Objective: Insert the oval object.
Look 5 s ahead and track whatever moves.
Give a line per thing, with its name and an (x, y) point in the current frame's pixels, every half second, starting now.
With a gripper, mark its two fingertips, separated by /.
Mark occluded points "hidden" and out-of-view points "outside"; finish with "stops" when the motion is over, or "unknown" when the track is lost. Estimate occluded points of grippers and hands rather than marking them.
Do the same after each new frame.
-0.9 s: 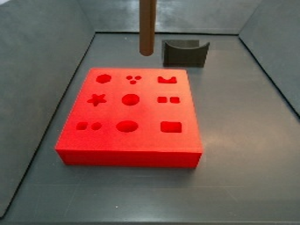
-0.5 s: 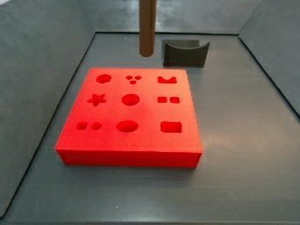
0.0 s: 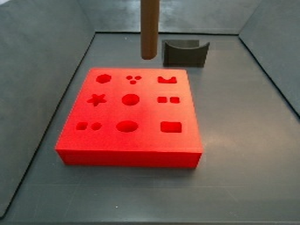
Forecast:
brown oval peg: (150, 22) (151, 22) (159, 21) (167, 21) (172, 24) (169, 29) (157, 37) (149, 45) (147, 51) (142, 66) (136, 77)
gripper: outside outside outside outside outside outside (150, 7)/outside (146, 17)/(149, 4) (145, 28)/(147, 16) (137, 55)/(140, 42) (133, 64)/(137, 50)

